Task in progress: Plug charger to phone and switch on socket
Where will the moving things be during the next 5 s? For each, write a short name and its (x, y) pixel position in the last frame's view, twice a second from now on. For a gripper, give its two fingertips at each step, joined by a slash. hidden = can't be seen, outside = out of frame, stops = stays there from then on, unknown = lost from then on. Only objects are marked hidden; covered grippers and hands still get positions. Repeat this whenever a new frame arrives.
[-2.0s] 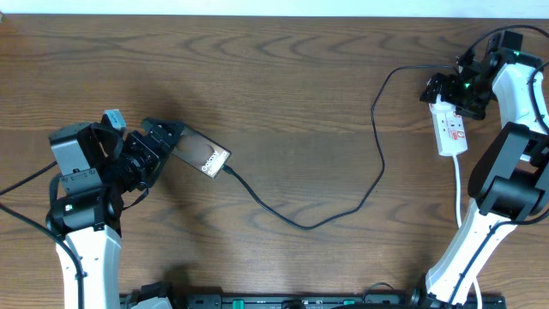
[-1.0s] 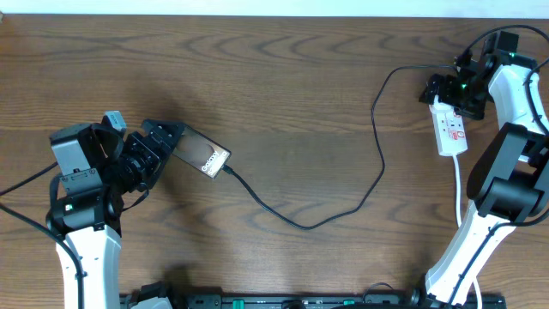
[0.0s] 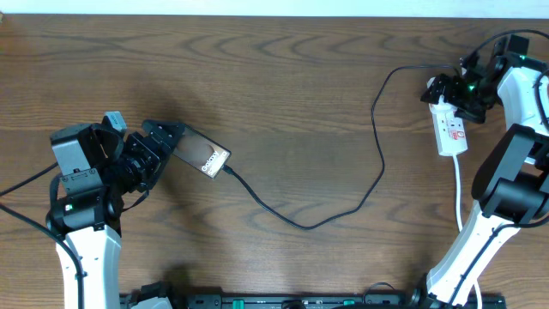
robot's left gripper: (167, 152)/(183, 125) (167, 152)/(183, 125) (167, 152)/(183, 125) (150, 153)/(174, 126) (111, 159)/(147, 132) (110, 159)/(146, 132) (110, 159)/(146, 132) (111, 181)/(151, 155) (97, 175)/(140, 160) (102, 167)/(145, 164) (129, 182)/(164, 171)
robot's right gripper: (422, 99)/(454, 114) (421, 99)/(451, 115) (463, 70)/(503, 87) (514, 74)/outside (503, 116)/outside stops

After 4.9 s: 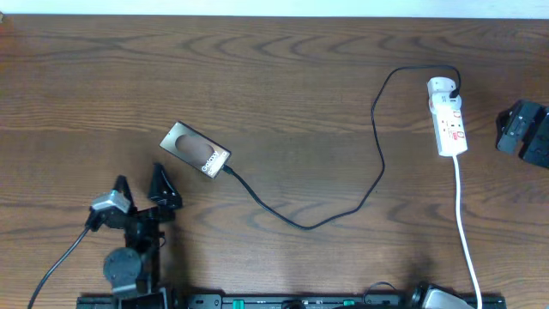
robot's left gripper: (123, 176)/(159, 167) (128, 185)/(162, 172) (128, 185)/(163, 172) (139, 182)/(174, 173) (158, 180)/(193, 176) stops
robot's right gripper: (503, 117)/outside (503, 117)/outside (503, 117)/outside (503, 117)/outside (503, 117)/outside (500, 132)/outside (525, 222)/outside (410, 145)/(480, 112) (371, 184)/(411, 155) (364, 198)/(396, 171) (376, 185)/(422, 169)

